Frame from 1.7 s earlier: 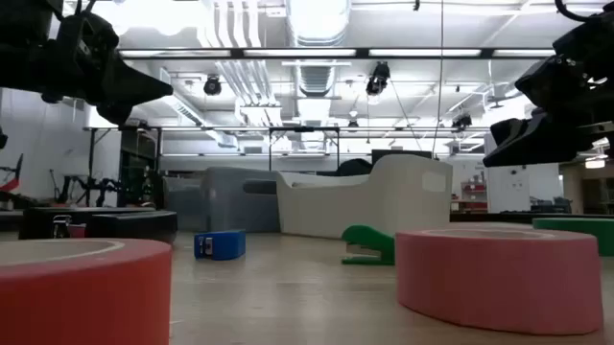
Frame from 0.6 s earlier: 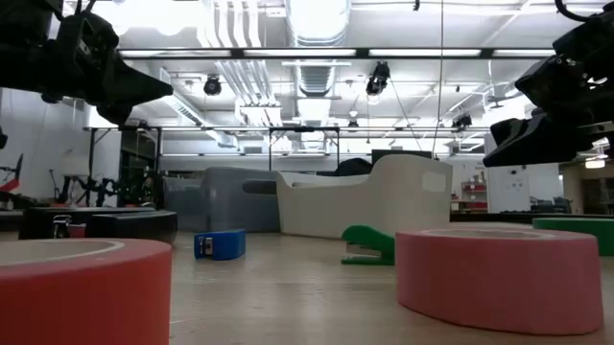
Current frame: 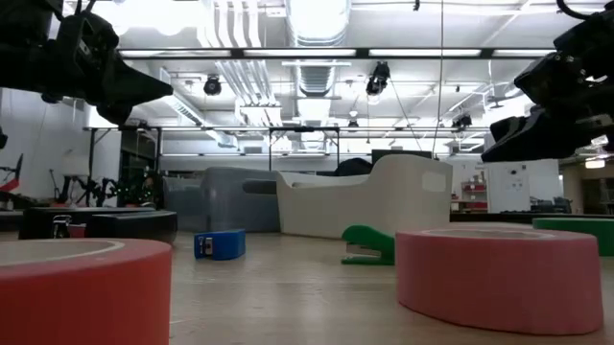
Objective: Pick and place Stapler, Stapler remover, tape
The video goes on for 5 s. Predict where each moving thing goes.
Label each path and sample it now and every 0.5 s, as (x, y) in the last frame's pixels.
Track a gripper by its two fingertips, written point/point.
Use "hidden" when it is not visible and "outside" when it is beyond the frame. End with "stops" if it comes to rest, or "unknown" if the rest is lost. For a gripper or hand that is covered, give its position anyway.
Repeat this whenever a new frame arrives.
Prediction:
green tape roll: (586, 236) (586, 236) (586, 236) (586, 236) (586, 236) (586, 236) (586, 236) (588, 236) (583, 215) (525, 169) (412, 138)
robot's right gripper: (483, 160)/(483, 160) (479, 141)/(479, 141) (544, 22)/(544, 22) (587, 35)/(587, 36) (550, 129)/(538, 142) (556, 181)/(541, 184) (547, 204)/(531, 204) (564, 237)/(546, 232) (564, 237)/(559, 236) (501, 129)/(497, 131) (374, 88)/(373, 89)

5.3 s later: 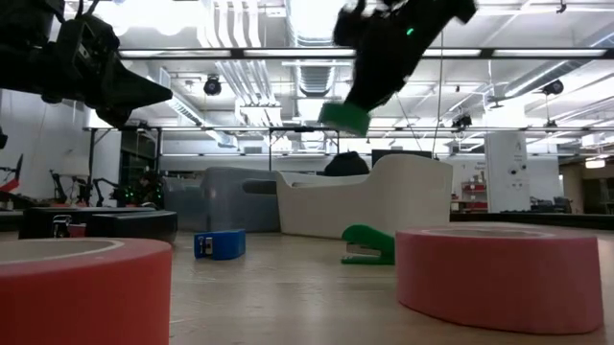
robot's right gripper: (339, 125)/(339, 126) (338, 196)/(338, 195) (339, 198)/(340, 196) (341, 209)/(342, 207) (340, 217)/(341, 211) (351, 163)/(352, 161) (453, 114)/(433, 120) (580, 142)/(538, 155) outside outside outside

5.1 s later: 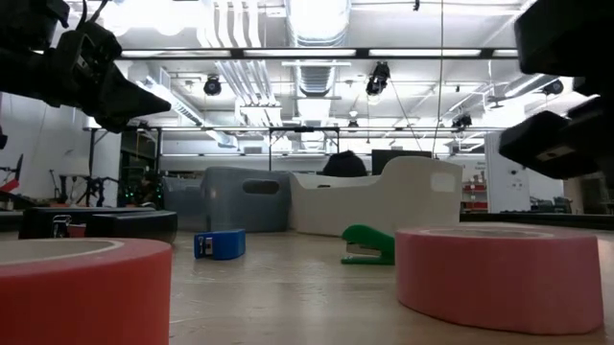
blue tape roll: hidden (486, 122) (371, 97) hidden hidden hidden hidden hidden hidden hidden hidden
robot's right gripper: outside (451, 123)/(445, 125) (365, 101)/(365, 100) (388, 182)/(386, 180) (395, 204)/(393, 202) (396, 204)/(390, 199) (369, 152)/(364, 148) (382, 96)/(366, 104) (410, 183)/(385, 181) (421, 230)/(387, 230) (449, 231)/(407, 231)

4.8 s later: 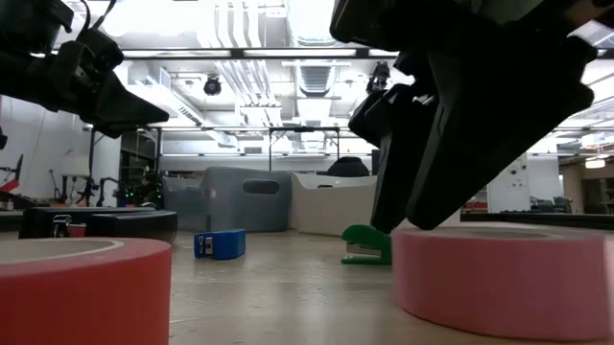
pink tape roll: (502, 282) (517, 285) (514, 282) (503, 271) (493, 249) (437, 176) (381, 103) (400, 163) (404, 177) hidden hidden
robot's right gripper: (429, 230)/(392, 230) (446, 227)/(409, 226) (449, 244)/(419, 242) (445, 249)/(429, 248) (427, 212)/(418, 212) (370, 79)/(368, 80) (378, 94)/(378, 93) (394, 152)/(393, 151) (396, 170)/(395, 169) (399, 181)/(398, 179) (397, 192)/(395, 190)

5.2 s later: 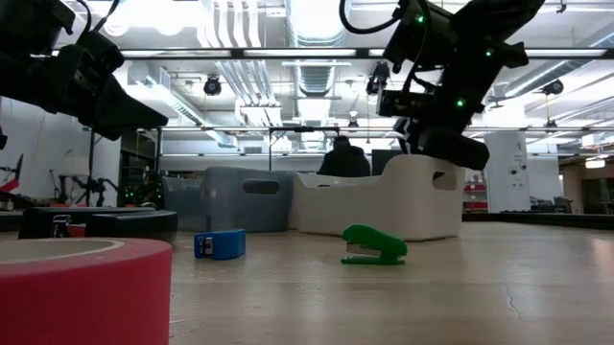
robot's left gripper: (162, 130)/(161, 129) (162, 130)/(161, 129) (162, 130)/(161, 129) (161, 131)/(161, 130) (160, 134)/(160, 134) (160, 134)/(160, 134) (160, 135)/(160, 134) (160, 135)/(159, 134) (160, 135)/(160, 134) (160, 135)/(159, 134) (171, 107)/(171, 105)
robot's right gripper: (398, 198)/(395, 194) (380, 171)/(378, 165) (335, 81)/(328, 90) (388, 45)/(388, 45) (461, 14)/(461, 14) (489, 49)/(489, 49) (499, 67)/(499, 67) (516, 81)/(516, 81) (513, 100)/(513, 100) stops

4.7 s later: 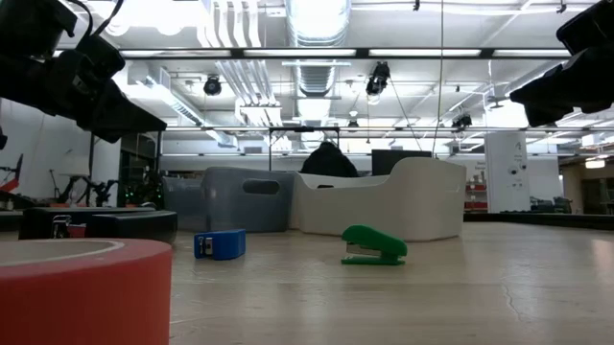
red tape roll: (43, 303) (43, 303) (43, 303) (43, 303) (43, 303) (43, 303) (43, 303) (41, 302) (123, 260) (302, 159) (354, 135)
robot's left gripper: (160, 135)/(160, 134) (179, 86)/(179, 83) (186, 101)/(186, 98) (202, 51)/(201, 47) (233, 71)/(235, 20) (158, 104)/(130, 33) (112, 219)/(59, 184) (117, 277)/(73, 267) (141, 256)/(134, 254) (339, 126)/(343, 125) (349, 116)/(353, 117)

